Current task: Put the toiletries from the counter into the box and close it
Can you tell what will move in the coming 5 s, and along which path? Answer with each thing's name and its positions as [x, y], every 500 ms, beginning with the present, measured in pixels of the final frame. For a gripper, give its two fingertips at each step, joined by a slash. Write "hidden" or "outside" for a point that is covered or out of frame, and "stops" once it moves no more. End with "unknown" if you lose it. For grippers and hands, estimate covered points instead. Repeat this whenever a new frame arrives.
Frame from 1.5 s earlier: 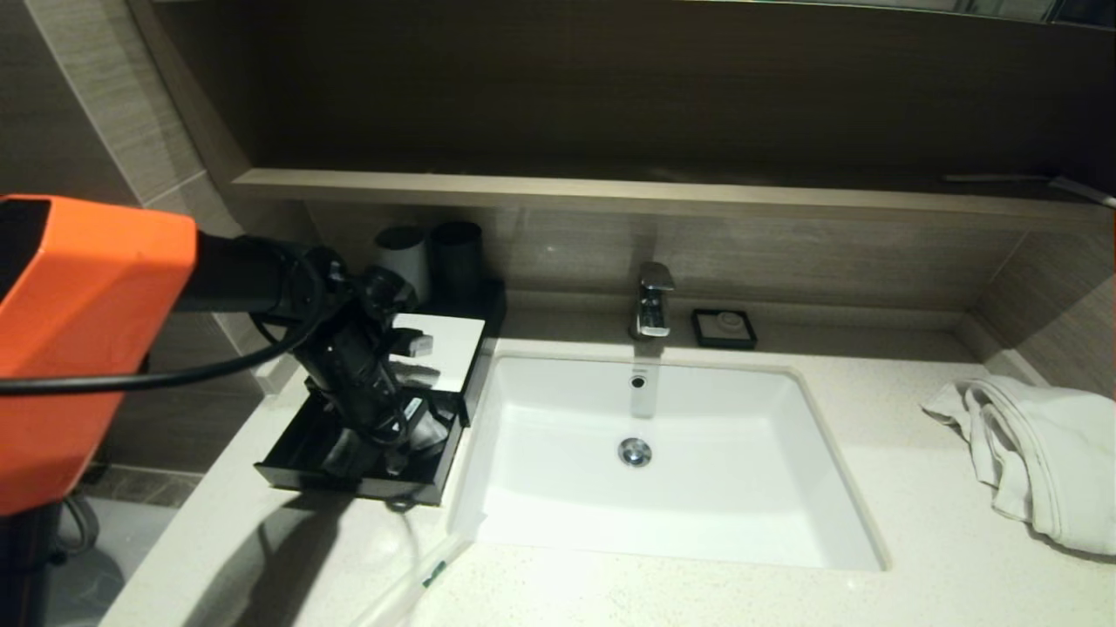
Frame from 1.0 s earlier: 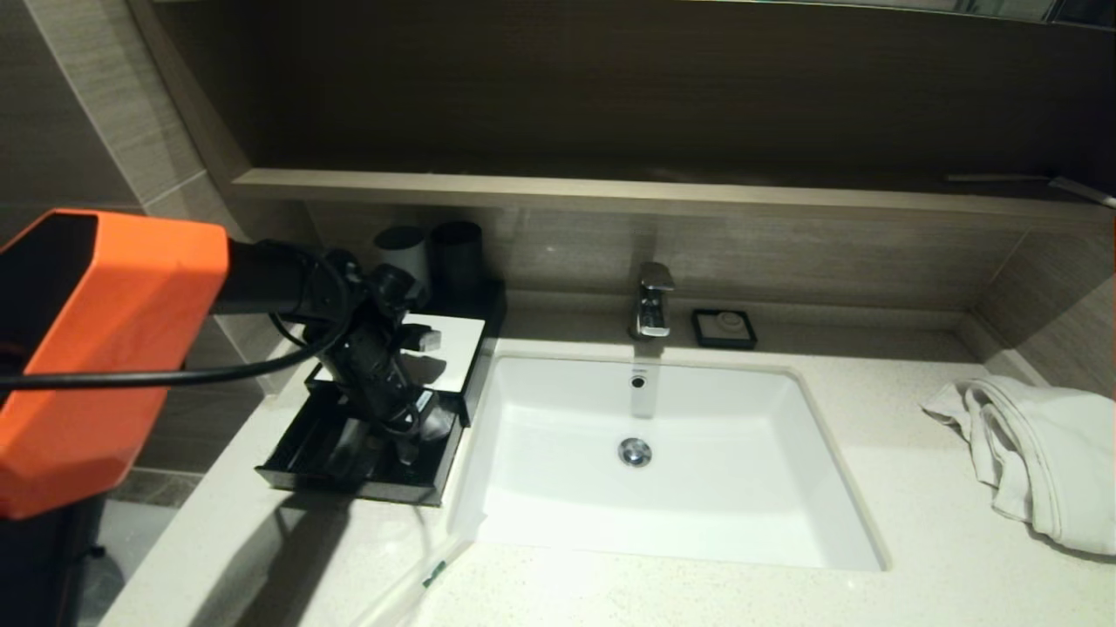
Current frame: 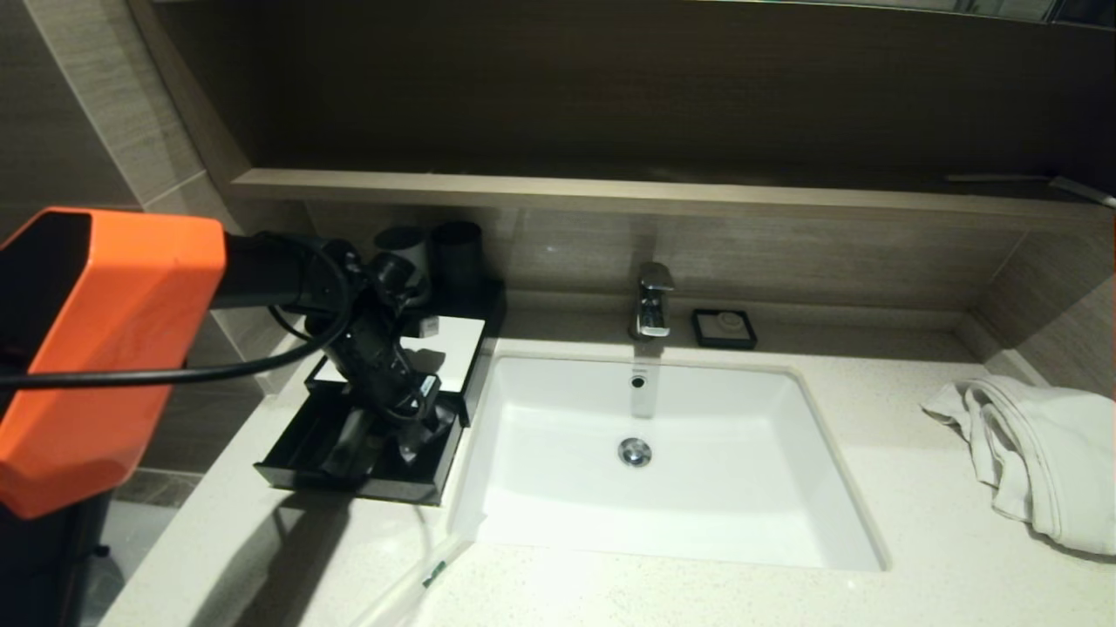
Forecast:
robot's left gripper: [399, 423]/[433, 431] [384, 407]/[441, 419] [385, 401]/[426, 408] [395, 426]/[397, 427] [395, 442]/[396, 442] [399, 447]/[401, 447] [409, 432]/[410, 433] [413, 414]/[414, 414] [414, 402]/[416, 402] [390, 372]/[392, 373] [321, 437]/[323, 438]

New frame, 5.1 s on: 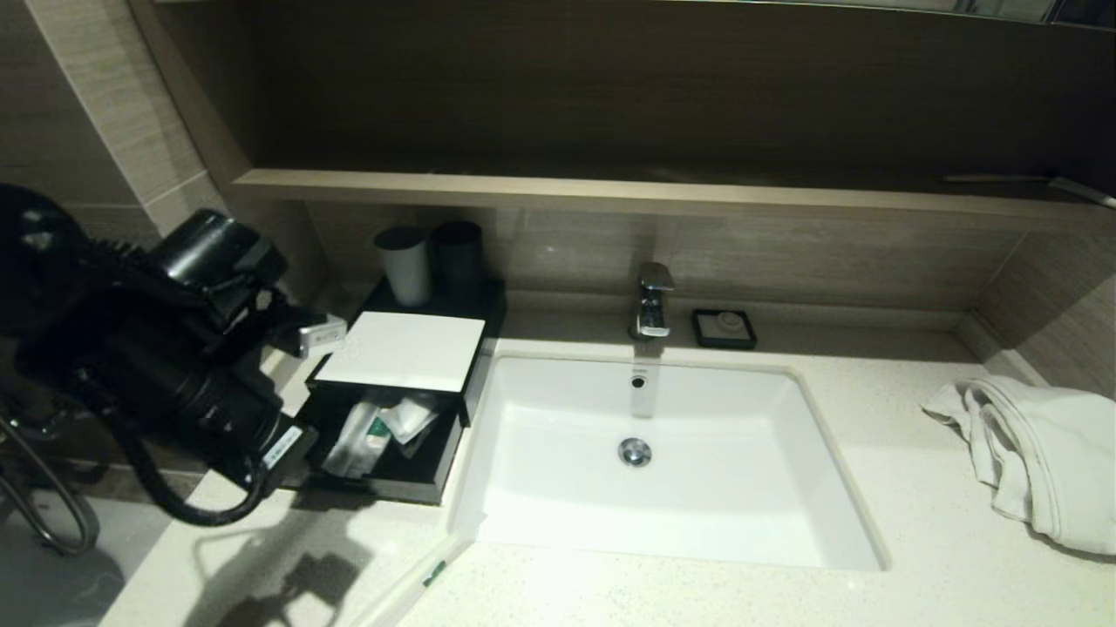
robot's left gripper: [298, 469]/[299, 471] [259, 578]/[260, 580] outside outside outside [290, 587]/outside [336, 548]/outside [359, 556]/outside [370, 566]/outside [364, 556]/outside [367, 563]/outside

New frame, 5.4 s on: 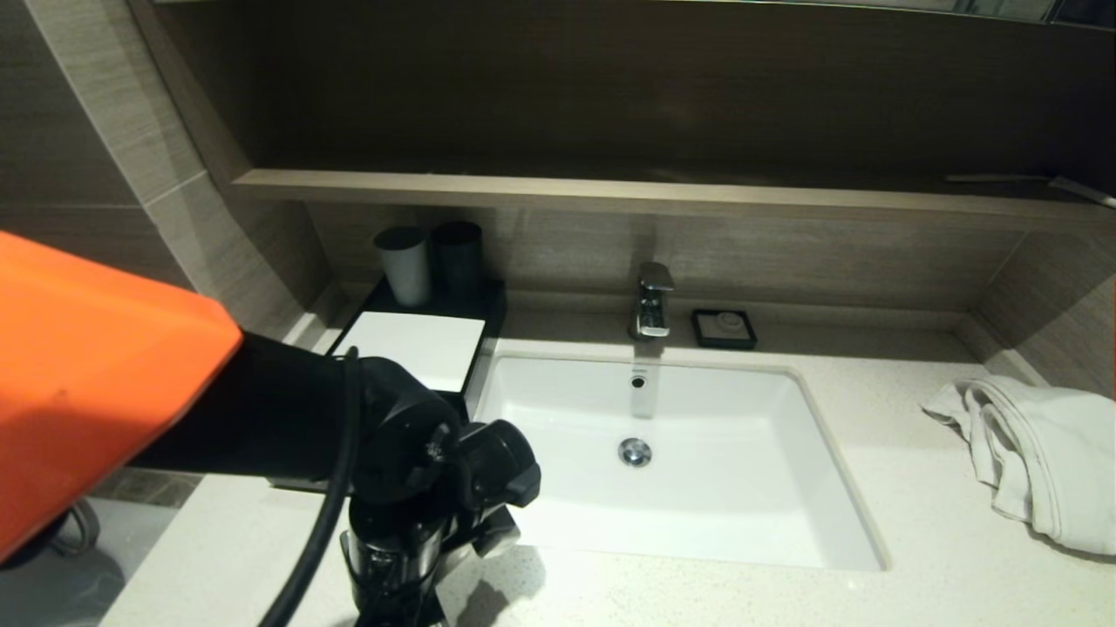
long wrapped toothbrush: [408, 587] hidden hidden hidden hidden [408, 587] [408, 588] [406, 592] [406, 595] [390, 590] [350, 566]
robot's left gripper: [371, 565]/outside [373, 568]/outside [373, 571]/outside [372, 573]/outside [381, 572]/outside [388, 564]/outside [392, 567]/outside [410, 603]/[412, 606] [412, 594]/[413, 597] [409, 572]/[411, 575] [385, 519]/[387, 522]

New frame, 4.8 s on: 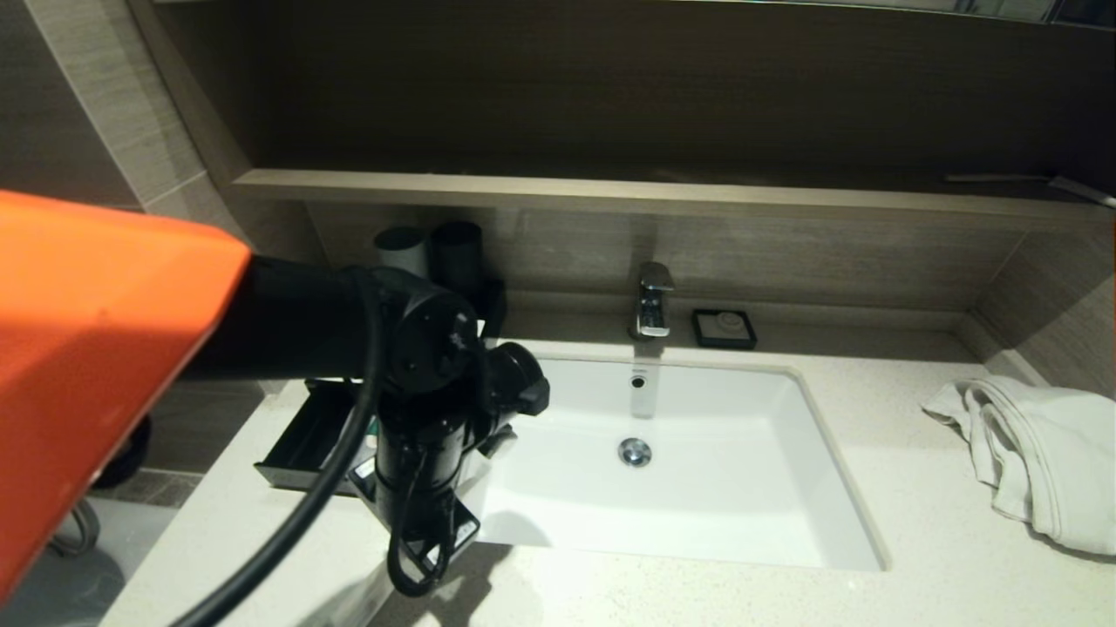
long wrapped toothbrush: [373, 583] [320, 542] [306, 519] [315, 511] [322, 508] [328, 505] stops
robot's left gripper: [404, 544]/[407, 547] [347, 485]/[349, 487] [322, 475]/[324, 476] [330, 476]/[333, 477] [337, 473]/[340, 474] [317, 463]/[363, 484] [292, 440]/[368, 466] [220, 462]/[314, 487] [253, 498]/[285, 510] [271, 535]/[273, 536] [266, 551]/[268, 553]

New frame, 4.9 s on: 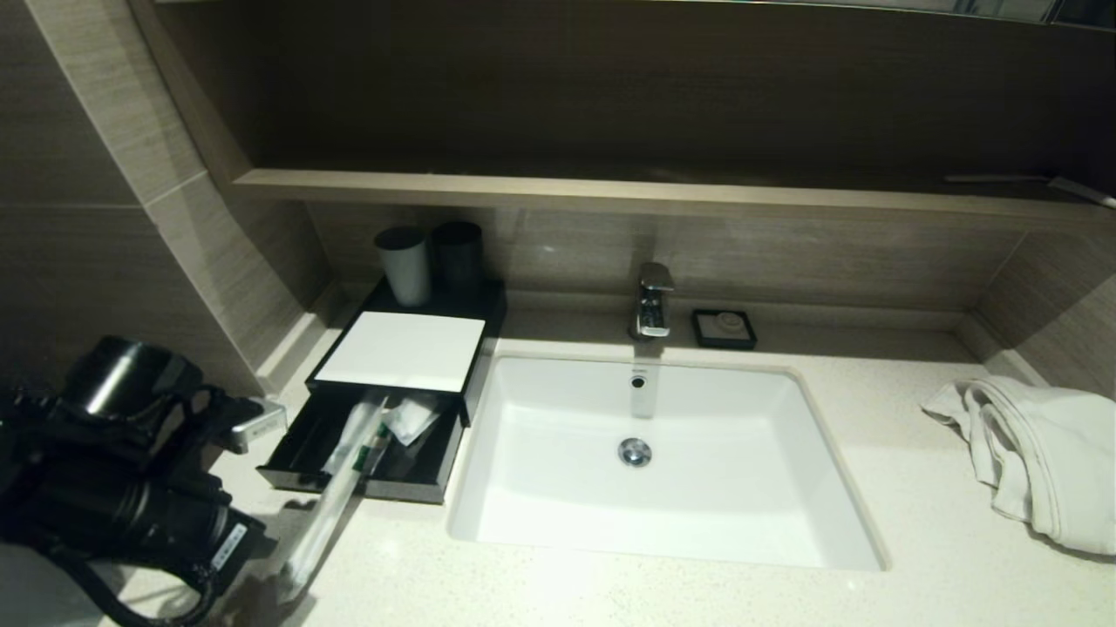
long wrapped toothbrush: [333, 503] [333, 503] [333, 503] [333, 503] [333, 503] [333, 503] [332, 501] [328, 490] [316, 473] [296, 465] [276, 465]
robot's left gripper: [266, 549]/[268, 550] [256, 553]/[278, 567] [248, 551]/[301, 583] [266, 528]/[330, 565] [269, 532]/[336, 571] [274, 529]/[342, 568] [290, 539]/[324, 559] [305, 540]/[307, 541] [295, 521]/[297, 522] [258, 507]/[261, 508] [230, 511]/[232, 512]

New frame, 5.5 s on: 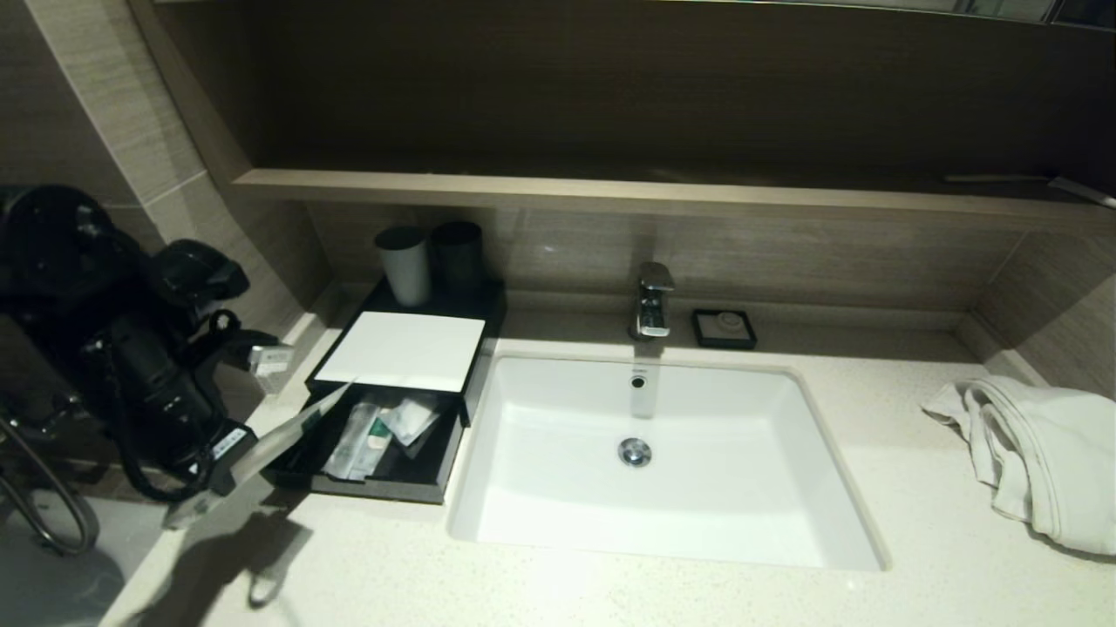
long wrapped toothbrush: [256, 458] [260, 460] [271, 453] [282, 443] [291, 438] [301, 434] [308, 430] [314, 426] [324, 419] [332, 411] [335, 409]
robot's left gripper: [219, 490]/[221, 491] [219, 488]/[221, 489] [236, 477]/[238, 479] [249, 468]/[251, 469] [262, 461]/[263, 462] [275, 459]/[277, 460] [285, 454]/[287, 455] [295, 446]/[297, 447] [308, 441]/[310, 442] [316, 433]/[318, 434] [324, 428]/[326, 429]

